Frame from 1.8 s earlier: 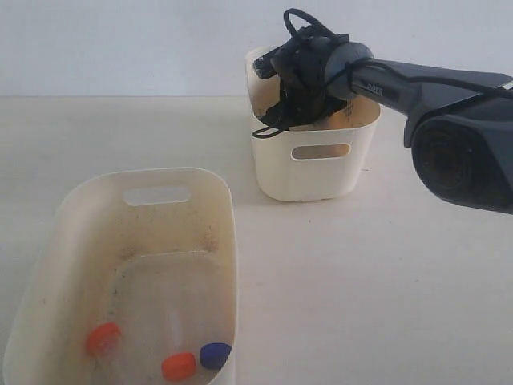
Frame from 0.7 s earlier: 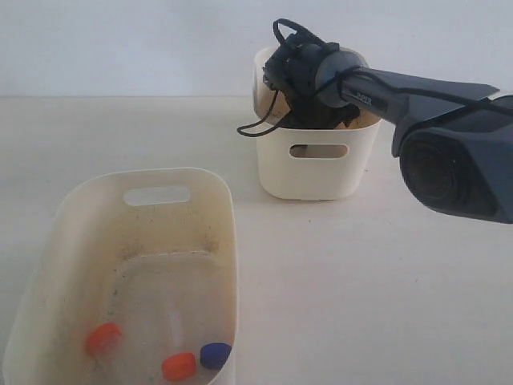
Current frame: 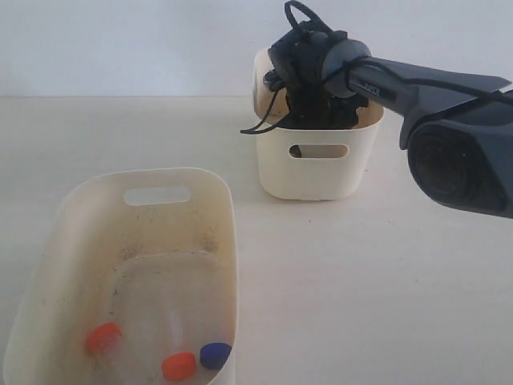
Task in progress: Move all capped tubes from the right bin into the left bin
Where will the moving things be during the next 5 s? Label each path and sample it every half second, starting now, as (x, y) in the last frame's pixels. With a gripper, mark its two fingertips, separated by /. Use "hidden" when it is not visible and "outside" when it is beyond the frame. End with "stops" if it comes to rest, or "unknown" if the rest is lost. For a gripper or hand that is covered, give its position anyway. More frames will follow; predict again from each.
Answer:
robot's right gripper: (302, 167)/(342, 149) (326, 159)/(351, 147) (308, 162)/(360, 139) (290, 171)/(344, 157) (286, 169)/(339, 159) (301, 166)/(317, 164) (300, 166)/(317, 164) (301, 145)/(317, 141) (307, 55)/(327, 50) (212, 2)/(239, 1) outside/(165, 331)

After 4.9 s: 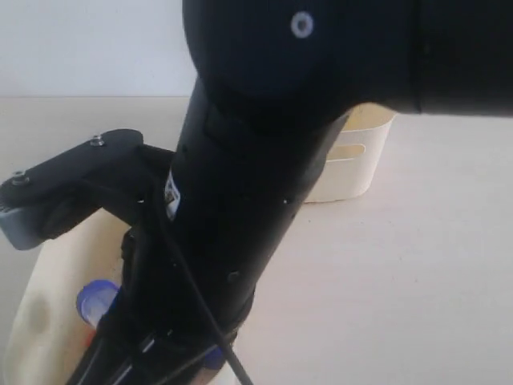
clear tube with blue cap: (115, 332) (125, 345) (135, 358) (139, 360) stops
robot's right gripper: outside/(171, 355) (196, 279)/(198, 276) (202, 256)/(205, 253) (265, 54)/(268, 51) outside outside outside outside outside outside outside

